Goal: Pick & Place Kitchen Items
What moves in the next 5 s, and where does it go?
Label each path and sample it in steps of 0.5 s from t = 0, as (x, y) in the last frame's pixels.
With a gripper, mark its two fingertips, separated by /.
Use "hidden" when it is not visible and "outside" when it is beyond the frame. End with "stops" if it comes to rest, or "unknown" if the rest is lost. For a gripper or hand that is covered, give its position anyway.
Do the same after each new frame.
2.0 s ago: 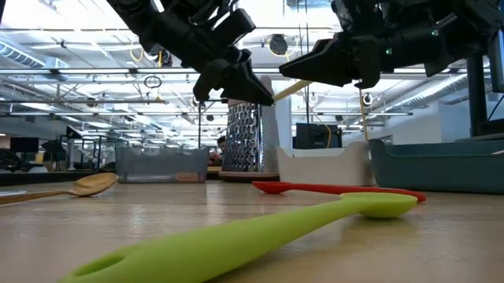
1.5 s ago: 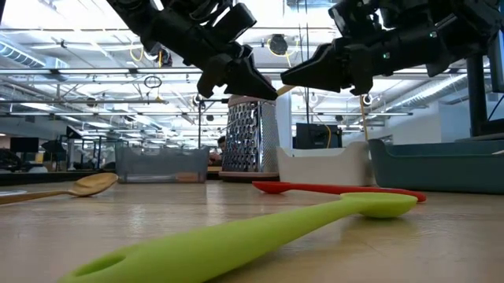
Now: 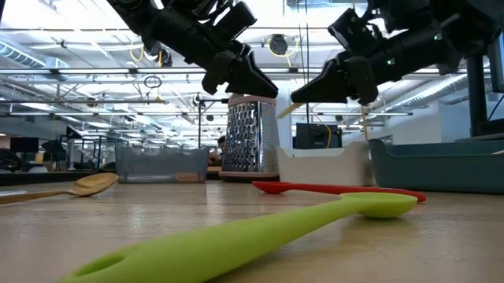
knife with cream handle: (281, 115) (336, 107) (391, 99) (423, 89) (431, 98) (426, 123) (419, 133) (428, 142) (440, 151) (444, 153) (444, 153)
teal plastic bin: (446, 166) (446, 166) (446, 166) (446, 166) (446, 166) (441, 166) (436, 166) stops
robot's left gripper: (277, 89)/(276, 93) (271, 96)/(271, 100) (271, 96)/(271, 100) (271, 95)/(272, 100) (272, 95)/(272, 99) (273, 94)/(273, 98) (274, 92)/(275, 95) (274, 93)/(274, 96) (274, 93)/(274, 96) (277, 92)/(278, 91) (246, 124)/(246, 118)
robot's right gripper: (295, 97)/(295, 96) (348, 70)/(348, 70) (400, 70)/(399, 72) (433, 75)/(430, 78) (446, 65)/(444, 69) (436, 99)/(435, 101) (428, 113)/(428, 114) (441, 118)/(438, 121) (457, 120)/(449, 125) (388, 54)/(384, 61) (362, 48)/(362, 50)

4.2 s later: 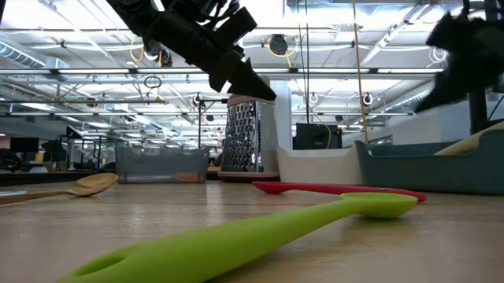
knife with cream handle: (5, 193) (5, 193) (5, 193) (5, 193) (5, 193) (4, 194) (4, 194) (51, 155) (129, 91) (183, 48) (214, 23)
robot's left gripper: (274, 93)/(274, 96) (271, 102)/(271, 98) (214, 144)/(215, 139) (55, 164)/(61, 164) outside outside outside outside (127, 94)/(128, 93) (203, 33)/(203, 30) (215, 35)/(215, 33)
robot's right gripper: (422, 101)/(418, 105) (376, 41)/(372, 47) (361, 55)/(361, 56) (347, 62)/(347, 63) (344, 55)/(343, 57) (343, 57)/(342, 58) (343, 57)/(342, 59) (345, 53)/(342, 55) (345, 49)/(342, 54) (341, 66)/(337, 74) (325, 47)/(320, 59)

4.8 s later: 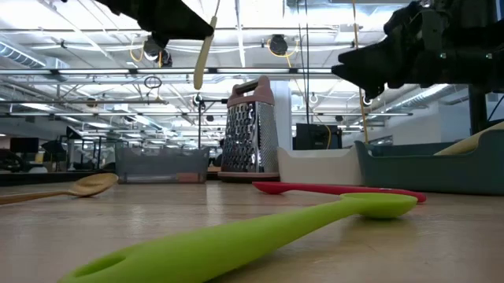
knife with cream handle: (212, 26) (216, 19) (221, 12) (223, 8) (225, 5) (227, 2) (237, 5) (237, 16) (240, 49) (291, 61) (366, 107)
robot's left gripper: (213, 33)/(213, 31) (218, 27)/(218, 25) (224, 10)/(223, 8) (225, 3)/(225, 1) outside outside outside (238, 5)/(238, 4) (223, 55)/(223, 55) (220, 62)/(220, 62) (221, 60)/(221, 60)
robot's right gripper: (338, 58)/(333, 68) (297, 33)/(294, 47) (260, 19)/(260, 31) (236, 25)/(240, 36) (233, 21)/(237, 33) (232, 14)/(235, 26) (223, 15)/(226, 24) (224, 36)/(225, 39) (241, 77)/(242, 77) (301, 87)/(303, 86) (367, 113)/(368, 112)

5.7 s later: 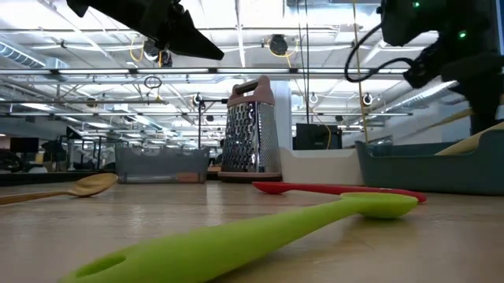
knife with cream handle: (453, 119) (450, 126) (441, 140) (446, 152) stops
robot's left gripper: (223, 55)/(223, 55) (223, 56)/(223, 55) (223, 56)/(223, 55) (223, 56)/(223, 56) (223, 56)/(223, 56) (223, 56)/(223, 55) (223, 56)/(224, 55) (223, 56)/(224, 55) (227, 48)/(227, 46) stops
robot's right gripper: (497, 118)/(497, 117) (502, 117)/(502, 116) (468, 124)/(470, 122) (467, 124)/(471, 122) (449, 126)/(453, 124) (426, 126)/(429, 126) (383, 114)/(387, 119) (328, 93)/(327, 100) (303, 39)/(301, 49) (306, 56)/(305, 61) (311, 148)/(311, 147)

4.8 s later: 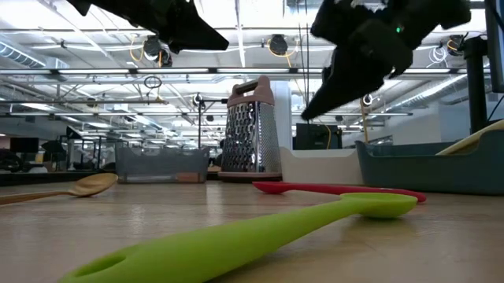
red silicone spoon: (337, 189) (337, 189) (329, 188) (320, 132) (328, 103) (346, 125) (346, 147) (346, 154) stops
robot's left gripper: (228, 45)/(228, 44) (228, 45)/(228, 44) (228, 46)/(228, 45) (228, 45)/(228, 44) (228, 45)/(228, 44) (228, 45)/(228, 44) (228, 45)/(228, 44) (226, 51)/(226, 50) (226, 51)/(226, 50) (217, 67)/(217, 65) (167, 100)/(168, 98)
robot's right gripper: (309, 116)/(307, 117) (312, 188)/(314, 186) (310, 193)/(310, 192) (298, 138)/(298, 139) (316, 89)/(317, 89) (340, 125)/(340, 124) (340, 150)/(340, 149) (326, 149)/(327, 147) (319, 145)/(321, 142) (305, 128)/(306, 126) (300, 123)/(299, 121)

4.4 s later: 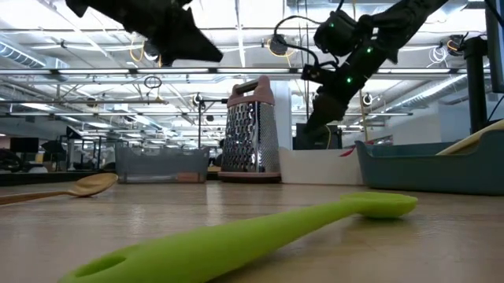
robot's left gripper: (223, 57)/(223, 55) (174, 100)/(174, 98) (114, 121)/(116, 118) (57, 179)/(59, 178) (38, 202)/(40, 201) (50, 202)/(52, 201) (59, 197)/(65, 192) (95, 189)/(105, 179) (80, 194)/(90, 186) (65, 196)/(74, 190) (57, 219)/(64, 218)
robot's right gripper: (307, 129)/(308, 127) (300, 124)/(300, 122) (285, 107)/(285, 105) (276, 94)/(273, 93) (278, 98)/(275, 97) (286, 111)/(284, 111) (280, 101)/(278, 102) stops

